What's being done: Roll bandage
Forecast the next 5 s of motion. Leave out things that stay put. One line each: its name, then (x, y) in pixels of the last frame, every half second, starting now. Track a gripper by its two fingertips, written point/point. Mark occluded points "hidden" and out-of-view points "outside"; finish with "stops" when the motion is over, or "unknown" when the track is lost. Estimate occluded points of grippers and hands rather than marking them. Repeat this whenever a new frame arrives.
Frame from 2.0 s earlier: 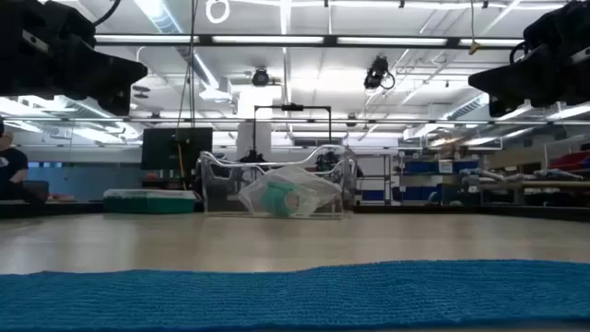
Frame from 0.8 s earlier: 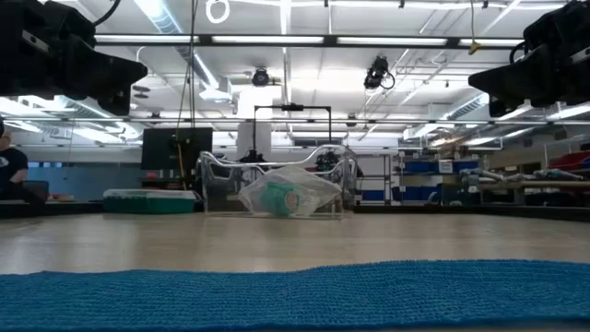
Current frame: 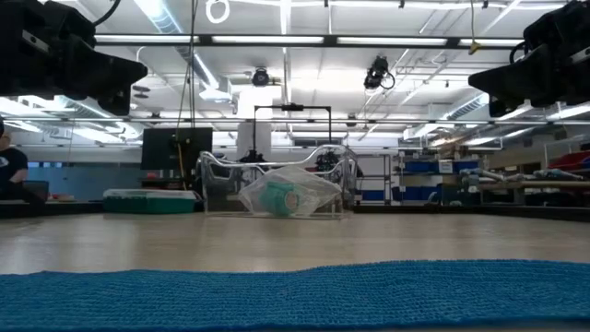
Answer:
robot's left gripper: (145, 75)/(142, 72) (145, 75)/(142, 72) (145, 75)/(142, 72) (145, 75)/(142, 72) (145, 45)/(142, 41) (143, 26)/(139, 22) outside outside outside outside outside
robot's right gripper: (470, 83)/(469, 83) (470, 83)/(469, 83) (469, 69)/(468, 69) (470, 39)/(469, 39) (445, 13)/(445, 13) outside (284, 8)/(284, 8) outside outside outside outside

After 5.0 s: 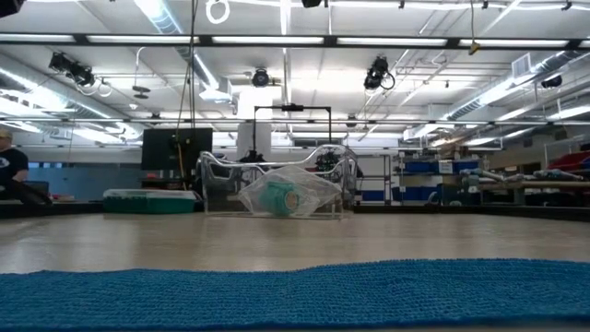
robot's right gripper: outside outside (94, 63)/(96, 67) (113, 89)/(114, 91) (120, 104)/(121, 106) (128, 115)/(128, 116) (127, 114)/(128, 115) (108, 85)/(112, 92) (122, 84)/(132, 101) (138, 96)/(148, 111) (78, 151)/(96, 165)

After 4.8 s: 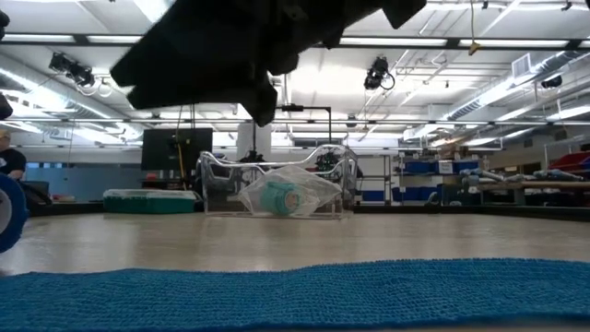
blue bandage: (288, 295) (285, 295) (282, 294) (278, 293) (278, 293) (272, 292) (254, 287) (230, 270) (208, 253) (256, 248) (326, 167)
robot's left gripper: outside outside outside outside outside outside outside outside (5, 234)/outside (57, 109)/(51, 107) outside
robot's right gripper: (117, 86)/(130, 104) (11, 150)/(40, 163) (33, 151)/(62, 156) (81, 154)/(101, 162) (54, 119)/(81, 133) (95, 224)/(122, 224) (73, 208)/(107, 209) (50, 176)/(83, 181) (92, 188)/(95, 188) (169, 145)/(169, 144) outside

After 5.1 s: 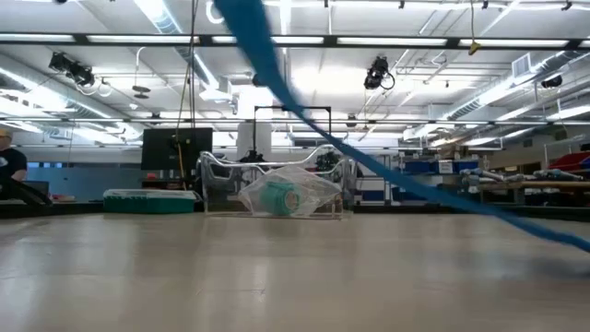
blue bandage: (341, 148) (398, 183) (312, 201) (318, 187) (291, 204) (265, 218) (251, 224) (299, 214) (348, 149) (319, 102) (292, 96)
robot's left gripper: outside outside outside outside outside outside outside (293, 88)/(303, 71) outside outside outside
robot's right gripper: outside outside outside outside outside outside outside (303, 35)/(303, 35) outside outside outside

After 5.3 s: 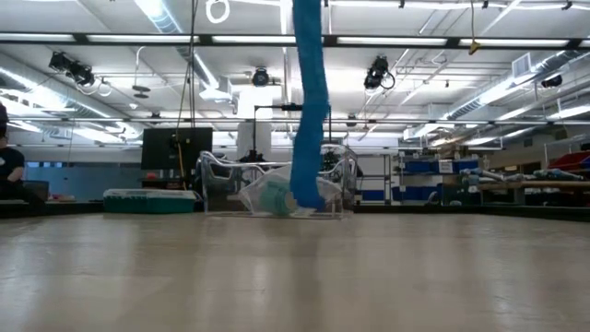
blue bandage: (312, 105) (306, 103) (322, 100) (291, 94) (293, 96) (296, 97) (287, 93) (278, 94) (281, 104) (316, 93) (289, 77)

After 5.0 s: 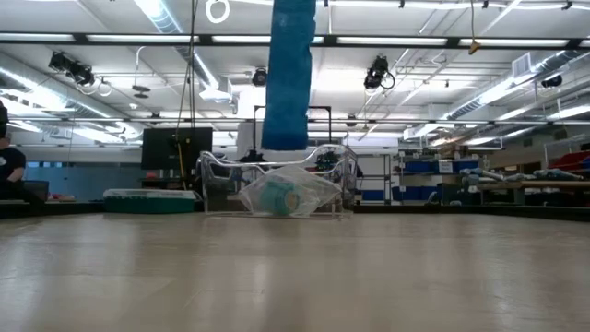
blue bandage: (289, 77) (326, 61) (295, 60) (296, 60) (311, 60) (330, 63) (331, 61) (327, 50) (330, 34) (334, 18) (328, 31)

